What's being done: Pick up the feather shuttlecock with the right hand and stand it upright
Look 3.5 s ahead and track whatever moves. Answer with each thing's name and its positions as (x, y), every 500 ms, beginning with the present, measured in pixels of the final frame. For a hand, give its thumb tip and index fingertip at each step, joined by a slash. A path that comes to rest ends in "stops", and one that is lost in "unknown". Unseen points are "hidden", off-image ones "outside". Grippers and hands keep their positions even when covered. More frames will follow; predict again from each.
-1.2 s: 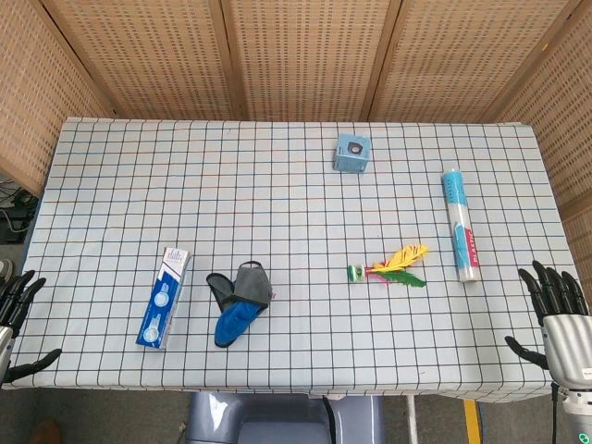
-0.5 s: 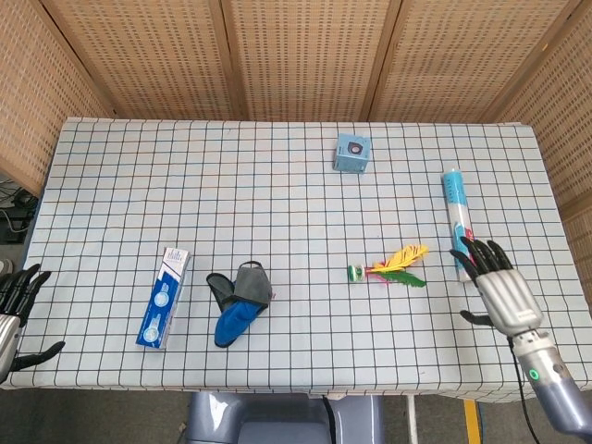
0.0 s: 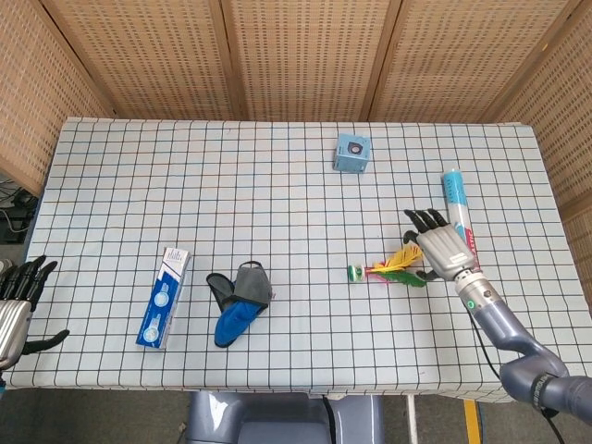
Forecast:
colorful feather shuttlecock: (389, 268) (389, 268) (389, 269) (388, 272) (388, 268) (398, 243) (407, 230) (398, 236)
right robot hand: (417, 273)/(405, 241) (410, 258)/(402, 245) (415, 259)/(408, 248) (418, 259)/(414, 253) (419, 253)/(416, 248) (415, 235)/(412, 229) (408, 229)/(406, 223) (401, 236)/(398, 230)

